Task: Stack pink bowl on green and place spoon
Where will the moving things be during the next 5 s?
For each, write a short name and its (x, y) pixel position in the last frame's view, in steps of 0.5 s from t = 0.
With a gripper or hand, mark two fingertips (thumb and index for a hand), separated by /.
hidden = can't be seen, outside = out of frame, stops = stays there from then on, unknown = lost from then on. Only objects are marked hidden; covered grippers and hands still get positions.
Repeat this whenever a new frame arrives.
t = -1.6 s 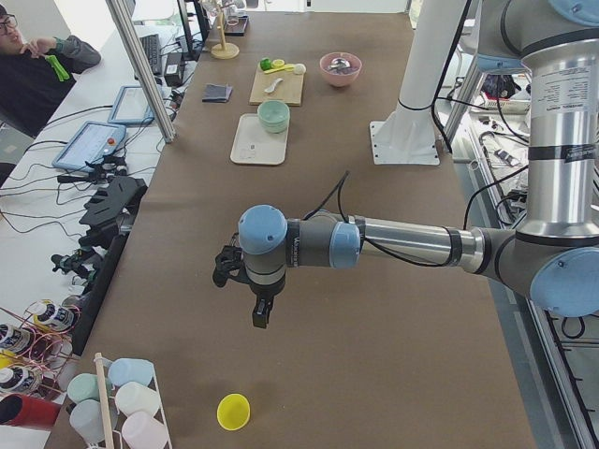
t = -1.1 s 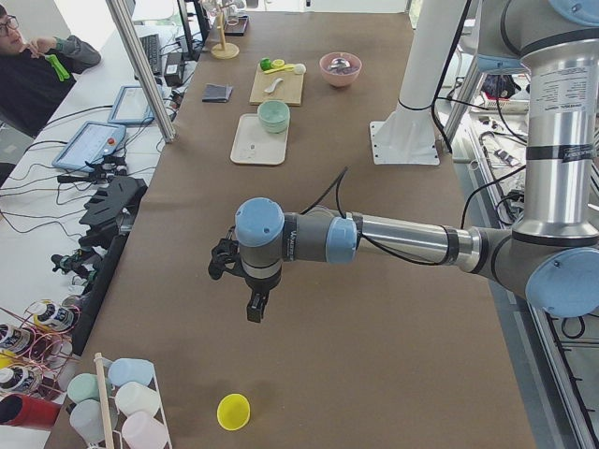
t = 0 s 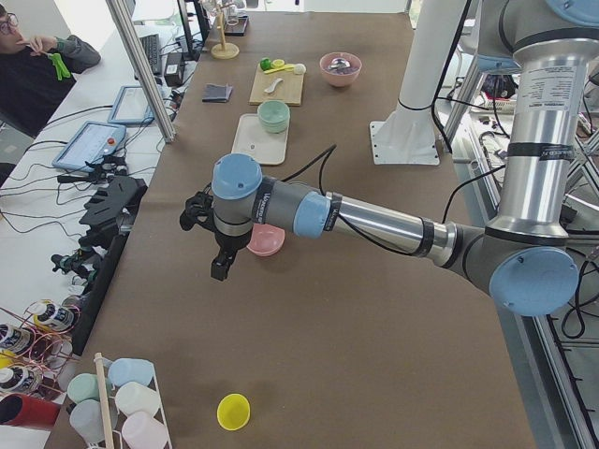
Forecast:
small pink bowl: (265, 239) (265, 239) (265, 239) (265, 239) (265, 239) (265, 239) (265, 239) (265, 221) (264, 175) (263, 129) (265, 116)
robot's left gripper: (221, 272)/(238, 243) (230, 273)/(247, 246) (247, 272)/(258, 247) (251, 270)/(260, 246) (249, 267)/(256, 247) (253, 263)/(259, 247) (259, 256)/(261, 249) (260, 235)/(261, 235) (255, 183)/(255, 182) (266, 137)/(266, 136) (268, 116)/(268, 115)
robot's right gripper: (296, 9)/(293, 1) (297, 20)/(292, 12) (294, 29)/(291, 21) (293, 34)/(291, 26) stops

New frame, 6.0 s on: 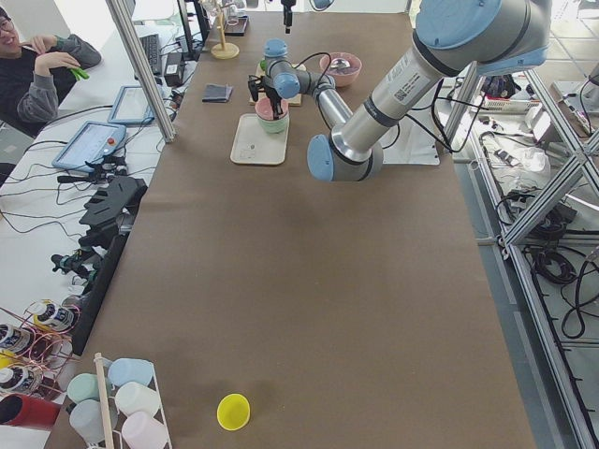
white spoon: hidden hidden hidden hidden (273, 85) (273, 85) (273, 85) (272, 85) (271, 85) (266, 81) (261, 78)
hand on the left: (66, 59)/(80, 65) (67, 59)/(81, 65) (68, 60)/(82, 65) (47, 53)/(57, 47) (25, 46)/(30, 29) (18, 45)/(24, 30) (11, 44)/(17, 30) (8, 44)/(15, 30) stops
robot's left gripper: (276, 120)/(276, 120) (278, 121)/(278, 120) (276, 125)/(273, 114) (266, 144)/(267, 125) (247, 202)/(256, 179) (245, 270)/(260, 244) (248, 279)/(263, 252) stops
robot's right gripper: (288, 35)/(286, 27) (288, 35)/(286, 27) (286, 35)/(284, 27) (280, 38)/(277, 30) (279, 57)/(272, 48) (282, 73)/(272, 64) (283, 84)/(271, 76) (283, 87)/(271, 81) (278, 85)/(272, 82) (276, 83)/(274, 82) (271, 73)/(271, 73)

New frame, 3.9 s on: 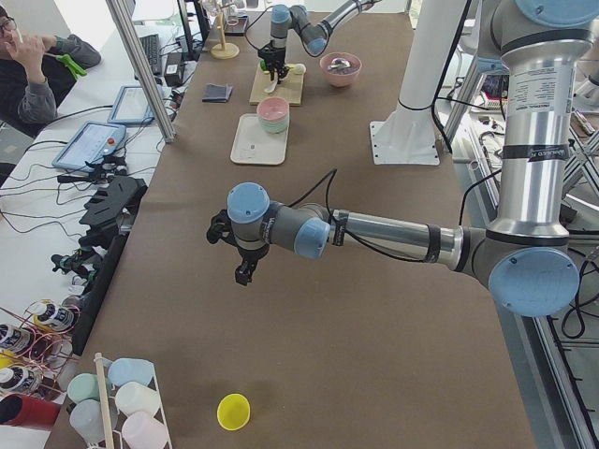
white spoon: (271, 85) (267, 82) (262, 78) (260, 79) (268, 92) (275, 105) (277, 108) stops
robot's left gripper: (248, 280)/(263, 252) (248, 279)/(263, 252) (250, 280)/(265, 252) (251, 281)/(266, 254) (251, 283)/(266, 255) (252, 284)/(266, 256) (252, 286)/(266, 258) (259, 305)/(270, 274) (275, 326)/(282, 292) (277, 327)/(283, 293) (287, 335)/(292, 300)
robot's right gripper: (279, 85)/(272, 81) (276, 84)/(275, 83) (272, 74)/(271, 74) (273, 83)/(273, 82) (285, 100)/(285, 99) (288, 105)/(288, 104) (287, 108)/(284, 96) (275, 95)/(272, 81) (263, 69)/(262, 58) (266, 41)/(264, 30) (289, 14)/(287, 5)

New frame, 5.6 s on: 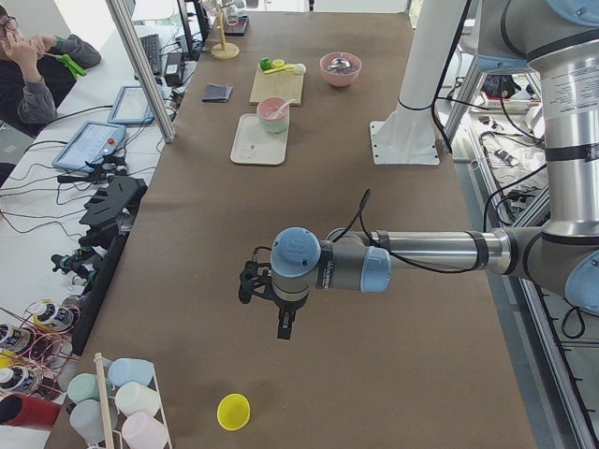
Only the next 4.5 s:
green-handled tool: (70, 65) (70, 65) (70, 65) (70, 65) (69, 65) (68, 65) (67, 63) (64, 63) (58, 62) (53, 62)
hand on the right: (36, 50)/(28, 43) (36, 50)/(28, 43) (36, 49)/(27, 43) (34, 49)/(22, 44) (33, 49)/(18, 44) (34, 49)/(18, 45) (35, 50)/(19, 45) (35, 49)/(19, 43) (34, 41)/(17, 33) (33, 37)/(16, 25)
hand on the left: (4, 45)/(8, 33) (4, 45)/(8, 32) (9, 44)/(15, 33) (24, 43)/(32, 38) (38, 41)/(49, 42) (49, 47)/(63, 51) (60, 53)/(75, 60) (67, 58)/(84, 68) (62, 60)/(76, 73) (58, 62)/(71, 76)
robot's left gripper: (285, 330)/(291, 295) (288, 333)/(293, 298) (291, 336)/(295, 301) stops

